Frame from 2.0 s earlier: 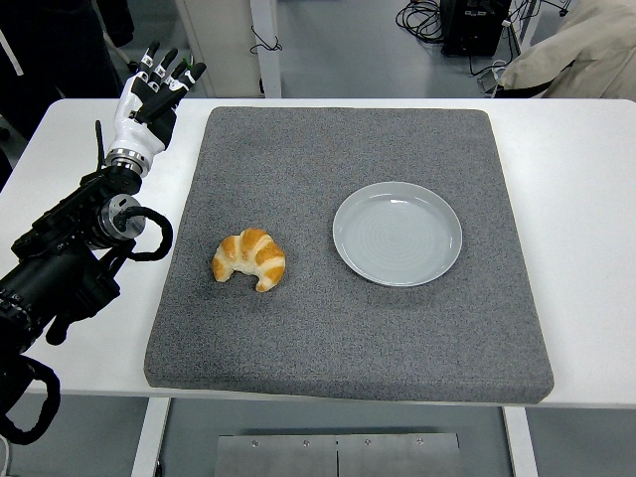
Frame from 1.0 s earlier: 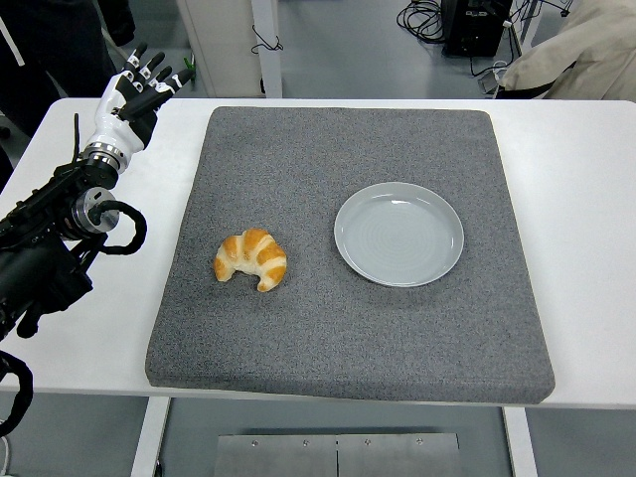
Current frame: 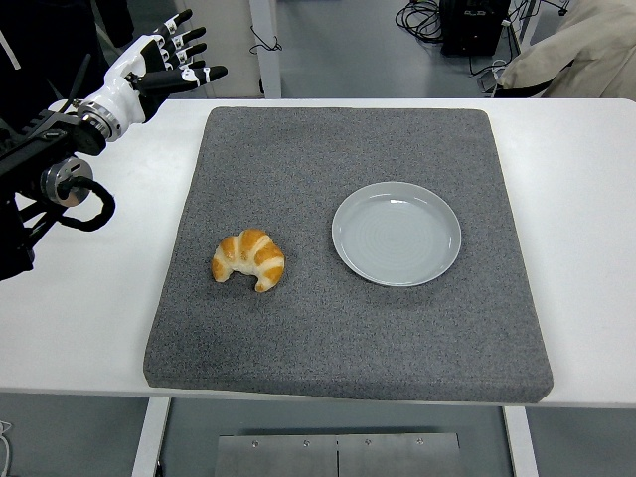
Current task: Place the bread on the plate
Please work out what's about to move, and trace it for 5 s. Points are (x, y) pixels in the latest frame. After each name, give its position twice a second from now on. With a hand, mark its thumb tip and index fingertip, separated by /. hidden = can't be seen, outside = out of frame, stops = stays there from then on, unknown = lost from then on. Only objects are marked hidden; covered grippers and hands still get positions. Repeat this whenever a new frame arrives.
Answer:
croissant: (250, 257) (250, 257) (250, 257) (250, 257) (250, 257) (250, 257) (250, 257) (251, 257) (255, 253) (256, 203) (277, 150)
black and white robot hand: (227, 70)/(191, 12) (237, 131)/(226, 49) (239, 182)/(253, 88) (235, 230)/(267, 139) (232, 259)/(274, 175) (235, 276)/(280, 195) (244, 282)/(287, 203) (259, 279)/(291, 211) (260, 271)/(288, 235) (260, 222)/(287, 189) (281, 170)/(309, 134)

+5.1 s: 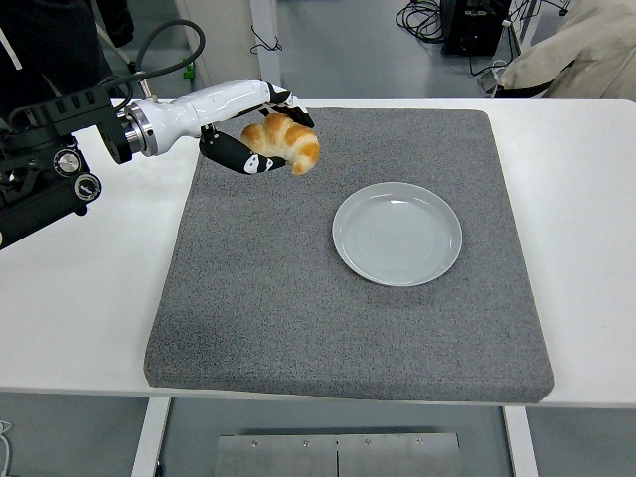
croissant: (281, 141) (310, 132) (352, 131) (401, 186) (397, 202) (391, 218) (386, 229) (388, 232) (388, 237) stops
black and white robot hand: (285, 161)/(313, 125) (314, 151)/(344, 115) (353, 151)/(385, 115) (402, 204)/(435, 174) (400, 219)/(431, 190) (395, 234)/(425, 207) (390, 244)/(419, 218) (392, 247)/(420, 221) (392, 252)/(421, 223) (389, 264)/(436, 201) (391, 251)/(444, 166)

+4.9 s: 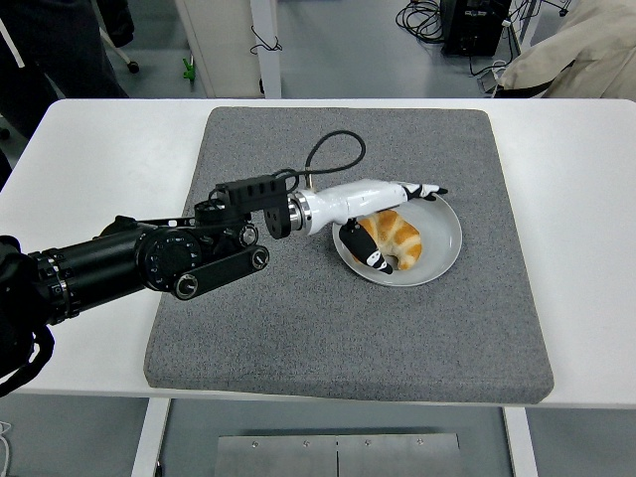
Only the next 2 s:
black and white robot hand: (392, 270)/(447, 191) (391, 195)/(435, 96) (326, 106)/(327, 25) (261, 72)/(228, 6) (226, 64)/(181, 24)

